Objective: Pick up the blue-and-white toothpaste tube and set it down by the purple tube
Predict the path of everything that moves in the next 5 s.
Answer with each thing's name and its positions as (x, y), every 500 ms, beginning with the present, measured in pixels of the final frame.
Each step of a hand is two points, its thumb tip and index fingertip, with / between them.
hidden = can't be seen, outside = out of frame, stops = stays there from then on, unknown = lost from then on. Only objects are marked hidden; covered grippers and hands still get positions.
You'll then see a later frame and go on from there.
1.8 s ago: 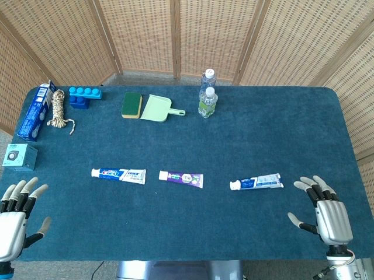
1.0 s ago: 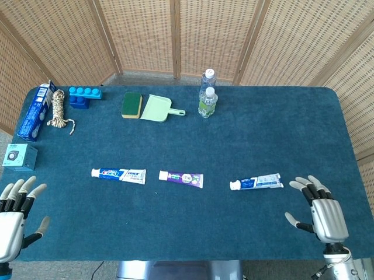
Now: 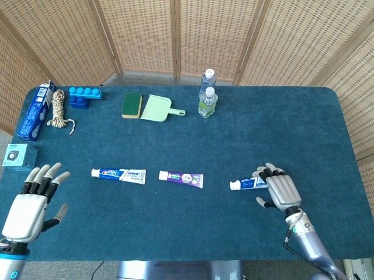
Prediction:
blue-and-white toothpaste tube: (258, 183) (258, 183) (258, 183) (258, 183) (252, 182) (247, 183) (242, 186) (236, 191) (225, 199) (213, 203) (205, 201)
left robot hand: (66, 205)/(69, 173) (68, 203)/(71, 171) (67, 202)/(70, 171) (65, 203)/(67, 171) (60, 204)/(60, 172) (57, 205)/(57, 173) (66, 203)/(68, 172) (84, 198)/(90, 169) (119, 193)/(131, 169) (148, 195)/(159, 175) (160, 196)/(169, 178)
right robot hand: (257, 198)/(253, 175) (255, 192)/(251, 172) (262, 189)/(259, 171) (264, 189)/(262, 174) (260, 188)/(258, 176) (255, 188)/(254, 178) (251, 192)/(251, 182) (245, 199)/(246, 187) (235, 206)/(236, 195) (223, 211)/(224, 200) (215, 209)/(216, 198)

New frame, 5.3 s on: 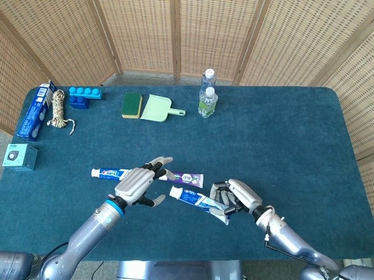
blue-and-white toothpaste tube: (200, 202) (196, 201) (194, 201) (196, 200) (197, 200) (197, 199) (198, 197) (199, 193) (202, 186) (215, 170) (221, 171)
left robot hand: (164, 196)/(174, 178) (167, 198)/(176, 181) (168, 197)/(176, 184) (167, 196)/(175, 185) (168, 196)/(175, 185) (168, 196)/(175, 185) (168, 197)/(171, 187) (166, 196)/(166, 191) (163, 196)/(165, 190) (158, 194)/(161, 188) (140, 187)/(144, 178)
right robot hand: (210, 209)/(212, 198) (206, 208)/(207, 197) (205, 208)/(206, 197) (207, 206)/(208, 197) (207, 206)/(209, 196) (208, 205)/(209, 196) (209, 202)/(211, 193) (210, 198)/(214, 190) (212, 189)/(219, 184) (222, 177)/(226, 171) (227, 178)/(231, 172)

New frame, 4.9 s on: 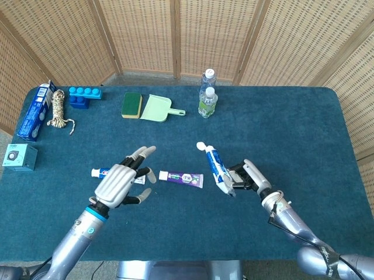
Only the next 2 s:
blue-and-white toothpaste tube: (218, 170) (226, 179) (224, 191) stops
left robot hand: (150, 190)/(154, 182) (107, 180)/(110, 169) (68, 180)/(69, 166) (48, 188)/(50, 167) (32, 203)/(32, 177)
right robot hand: (224, 176)/(229, 171) (232, 184)/(234, 176) (237, 192)/(236, 179) (248, 185)/(246, 173) (267, 188)/(266, 176)

